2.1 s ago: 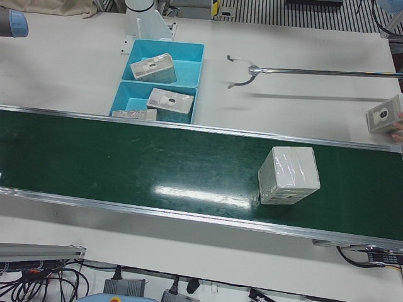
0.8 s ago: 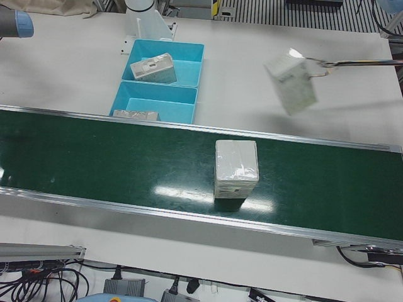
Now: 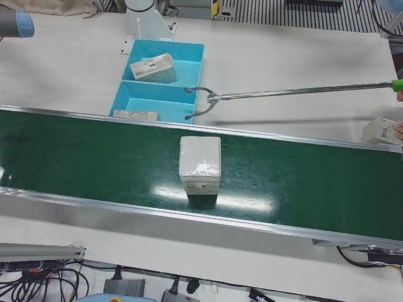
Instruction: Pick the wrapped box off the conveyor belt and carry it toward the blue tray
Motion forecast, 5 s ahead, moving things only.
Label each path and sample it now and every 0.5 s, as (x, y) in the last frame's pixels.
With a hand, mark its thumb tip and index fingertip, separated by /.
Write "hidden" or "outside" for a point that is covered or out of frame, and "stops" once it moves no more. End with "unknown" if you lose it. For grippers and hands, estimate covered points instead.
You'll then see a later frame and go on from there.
white plastic-wrapped box: (200, 165) (180, 162) (160, 160) (140, 158) (122, 156) (103, 154) (84, 151) (65, 149) (49, 147) (33, 145) (21, 143)
small wrapped printed box: (137, 119) (141, 116) (201, 118) (347, 128) (335, 120) (322, 112) (351, 120) (380, 127) (388, 121) (395, 117) (395, 117)
small wrapped printed box: (382, 133) (382, 135) (383, 136) (386, 137) (377, 134) (369, 131) (373, 135) (377, 138) (388, 138) (397, 138) (397, 138)
metal reacher tool with green handle: (298, 92) (285, 95) (296, 87) (343, 59) (335, 65) (327, 72) stops
human hand on the right: (402, 83)/(399, 100) (388, 80)/(379, 98) (380, 78)/(368, 98) outside outside (395, 106)/(382, 93) (398, 104)/(383, 90) (401, 103)/(384, 87) outside outside outside
human hand on the left: (399, 123)/(394, 128) (400, 125)/(394, 129) (400, 127)/(395, 130) (402, 128)/(398, 131) (394, 125)/(389, 130) (387, 123)/(380, 128) outside outside outside outside outside

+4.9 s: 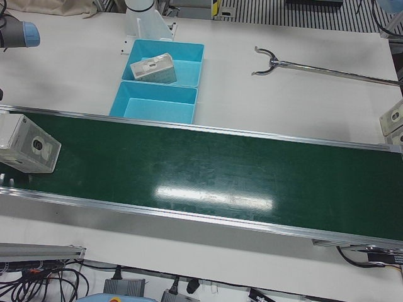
white plastic-wrapped box: (23, 143) (12, 142) (4, 138) (5, 122) (21, 105) (59, 85) (97, 65) (116, 66) (123, 83) (130, 99) (133, 106)
white five-fingered robot hand: (8, 112)/(0, 150) (9, 113)/(0, 150) (10, 111)/(0, 149) (8, 93)/(2, 140) (23, 75)/(19, 124) (64, 56)/(60, 99) (105, 37)/(100, 74) (124, 31)/(117, 65) (128, 34)/(118, 67) (132, 37)/(119, 69) outside

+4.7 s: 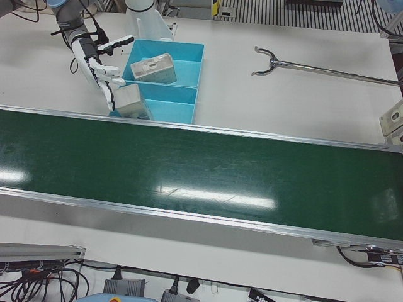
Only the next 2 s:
white box with barcode: hidden hidden hidden (375, 186) (357, 183)

